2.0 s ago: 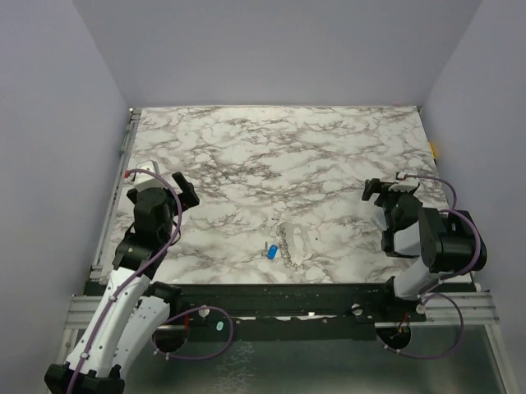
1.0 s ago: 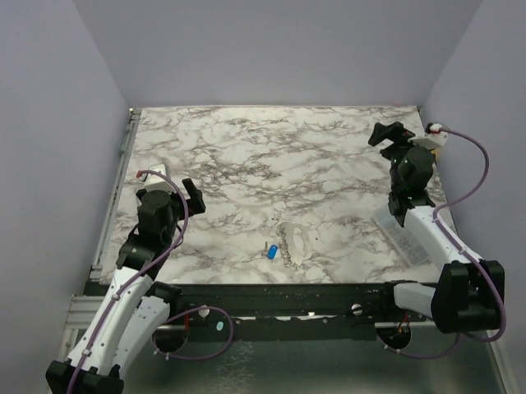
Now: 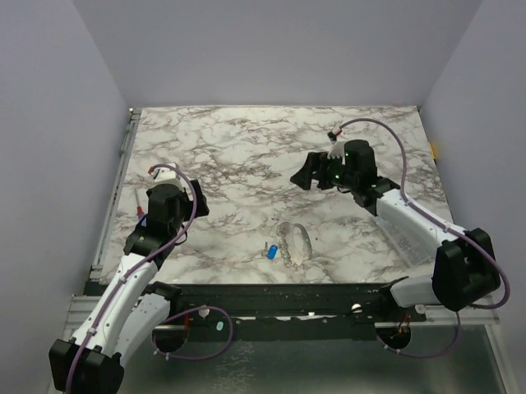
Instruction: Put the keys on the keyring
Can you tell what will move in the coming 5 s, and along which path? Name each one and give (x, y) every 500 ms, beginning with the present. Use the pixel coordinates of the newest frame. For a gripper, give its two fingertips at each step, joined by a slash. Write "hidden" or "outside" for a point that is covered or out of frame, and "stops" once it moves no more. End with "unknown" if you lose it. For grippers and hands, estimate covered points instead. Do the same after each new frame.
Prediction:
metal keyring plate with wire rings: (294, 243) (294, 243) (294, 243) (294, 243) (294, 243) (294, 243) (294, 243) (293, 238) (291, 224) (288, 217) (284, 229)
robot's left gripper: (178, 201)/(204, 197) (178, 201)/(204, 197) (178, 200)/(204, 196) (178, 200)/(204, 196) (178, 200)/(204, 196) (178, 200)/(204, 196) (178, 200)/(204, 196) (179, 200)/(205, 196) (198, 195)/(221, 197) (236, 196)/(250, 210) (266, 217)/(271, 231)
robot's right gripper: (291, 179)/(311, 177) (279, 214)/(298, 209) (280, 221)/(292, 217) (288, 249)/(301, 247) (292, 260)/(303, 258) (294, 264)/(302, 262) (294, 265)/(300, 264) (297, 262)/(297, 262) (292, 236)/(292, 236) (285, 217)/(285, 217) (286, 225)/(286, 225)

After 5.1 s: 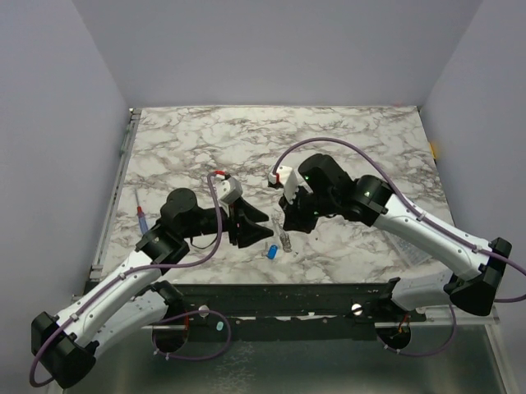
metal keyring plate with wire rings: (283, 231) (286, 243) (280, 250) (277, 254) (288, 252) (290, 252) (289, 255) (284, 258) (284, 256) (288, 253) (279, 239)
robot's left gripper: (270, 218)/(274, 232) (284, 222)/(288, 235) (283, 224)/(288, 238) (278, 226)/(281, 237) (280, 231)/(282, 242) (284, 239)/(285, 242) (285, 237)/(286, 245) (284, 231)/(285, 249) (284, 234)/(285, 245) (287, 241)/(287, 241) (281, 231)/(281, 231)
robot's right gripper: (285, 227)/(285, 227) (281, 231)/(281, 231) (283, 233)/(283, 233) (285, 239)/(285, 239) (286, 243)/(286, 243) (285, 243)/(285, 243) (286, 243)/(286, 243) (285, 243)/(285, 243) (285, 243)/(285, 243) (287, 243)/(287, 243) (281, 244)/(283, 214)

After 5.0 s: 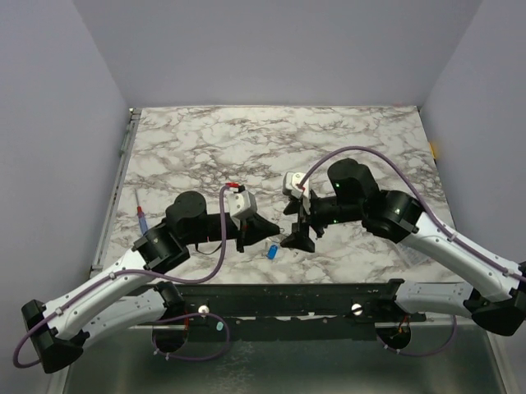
metal keyring plate with wire rings: (279, 239) (266, 238) (253, 226) (258, 221) (270, 238) (272, 239) (272, 238) (273, 238) (271, 232) stops
robot's left gripper: (281, 231)/(281, 231) (266, 221)/(266, 221) (248, 210)/(248, 210) (252, 209)/(252, 209) (268, 220)/(268, 220) stops
robot's right gripper: (281, 243)/(284, 213) (282, 232)/(288, 197) (290, 200)/(292, 169) (294, 207)/(295, 182) (291, 213)/(288, 206) (286, 218)/(282, 208) (281, 221)/(276, 210) (275, 222)/(272, 214) (274, 222)/(270, 213) (272, 221)/(268, 212) (270, 220)/(268, 215)

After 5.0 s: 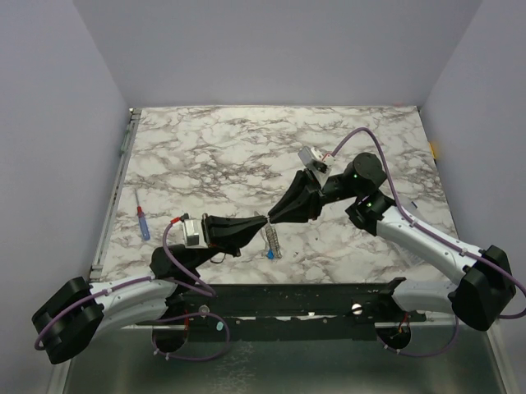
metal keyring plate with wire rings: (270, 235) (267, 228) (264, 222) (261, 233) (270, 237) (277, 239) (276, 242) (277, 236) (275, 231) (269, 231) (269, 231)
robot's left gripper: (266, 218)/(266, 218) (260, 218)/(261, 220) (249, 202)/(256, 219) (264, 203)/(268, 213) (271, 216)/(272, 224) (276, 228)/(276, 228) (281, 230)/(281, 230) (279, 223)/(279, 223) (274, 219)/(274, 219) stops
robot's right gripper: (270, 220)/(268, 215) (265, 216)/(265, 216) (263, 206)/(263, 206) (265, 214)/(265, 214) (274, 225)/(274, 225) (276, 229)/(276, 229) (281, 237)/(280, 226) (284, 231)/(285, 206) (279, 219)/(280, 206) (273, 221)/(273, 215) (273, 221)/(273, 212)

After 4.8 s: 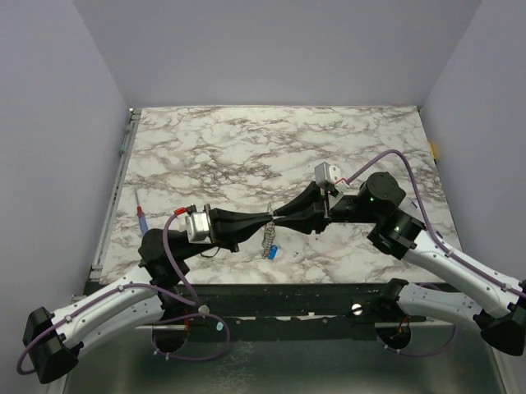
metal keyring plate with wire rings: (269, 231) (270, 231) (271, 231) (269, 233) (272, 232) (280, 236) (283, 241) (283, 242) (284, 241) (281, 238) (279, 236)
robot's left gripper: (271, 216)/(271, 216) (271, 216)/(271, 216) (272, 218)/(272, 218) (267, 214)/(270, 223) (265, 207)/(271, 221) (273, 212)/(275, 222) (278, 211)/(281, 224) (278, 210)/(281, 226) (281, 217)/(283, 228) (283, 222)/(283, 224) (280, 225)/(280, 225)
robot's right gripper: (273, 222)/(273, 214) (274, 220)/(274, 211) (273, 216)/(273, 213) (270, 214)/(270, 214) (272, 213)/(272, 213) (281, 221)/(281, 220) (283, 225)/(283, 225) (284, 221)/(284, 221) (283, 220)/(283, 220) (283, 220)/(283, 220) (282, 228)/(291, 193)

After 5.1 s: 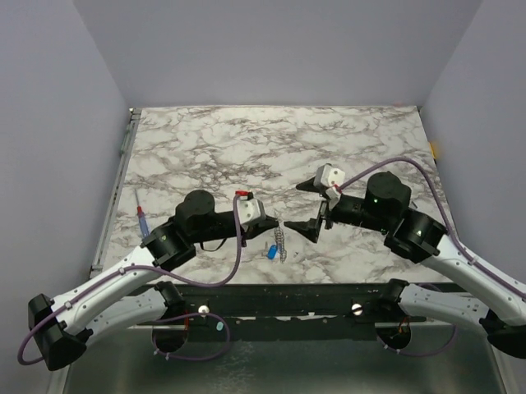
metal keyring plate with wire rings: (279, 238) (277, 234) (270, 238) (272, 236) (277, 235) (281, 247) (289, 279) stops
robot's left gripper: (279, 224)/(279, 224) (273, 224)/(273, 224) (261, 230)/(261, 230) (264, 228)/(264, 228) (267, 227)/(267, 227) (266, 222)/(268, 232) (261, 213)/(266, 228) (253, 217)/(262, 226) (264, 245)/(273, 251) (299, 243)/(306, 244) (291, 253)/(304, 252)
robot's right gripper: (284, 222)/(295, 187) (282, 218)/(285, 199) (274, 230)/(272, 219) (269, 230)/(267, 223) (266, 227)/(265, 223) (264, 223)/(264, 223) (265, 216)/(265, 216) (279, 222)/(292, 214) (296, 249)/(316, 252) (314, 220)/(332, 224) (321, 218)/(339, 222)

